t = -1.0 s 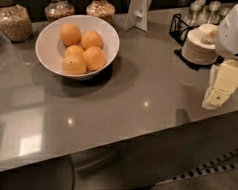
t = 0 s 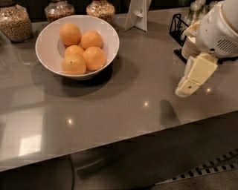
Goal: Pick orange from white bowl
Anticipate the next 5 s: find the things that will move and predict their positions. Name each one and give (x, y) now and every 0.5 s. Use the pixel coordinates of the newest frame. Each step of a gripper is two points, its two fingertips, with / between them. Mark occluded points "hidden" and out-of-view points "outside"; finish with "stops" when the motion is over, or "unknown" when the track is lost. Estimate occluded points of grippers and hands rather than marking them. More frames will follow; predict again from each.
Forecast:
robot gripper: (180, 94)/(185, 33) (147, 73)/(159, 15) (111, 51)/(126, 1) (107, 49)/(122, 2) (96, 44)/(111, 2) (81, 38)/(95, 3) (73, 32)/(85, 4) (68, 28)/(79, 6) (64, 29)/(75, 9) (59, 32)/(72, 11) (58, 35)/(70, 14)

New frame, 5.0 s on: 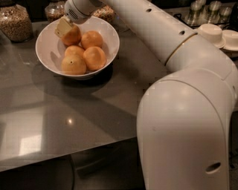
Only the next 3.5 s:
robot gripper: (58, 35)/(70, 14) (58, 37)/(71, 16) (60, 40)/(71, 18) (62, 43)/(71, 21) (64, 45)/(72, 24) stops

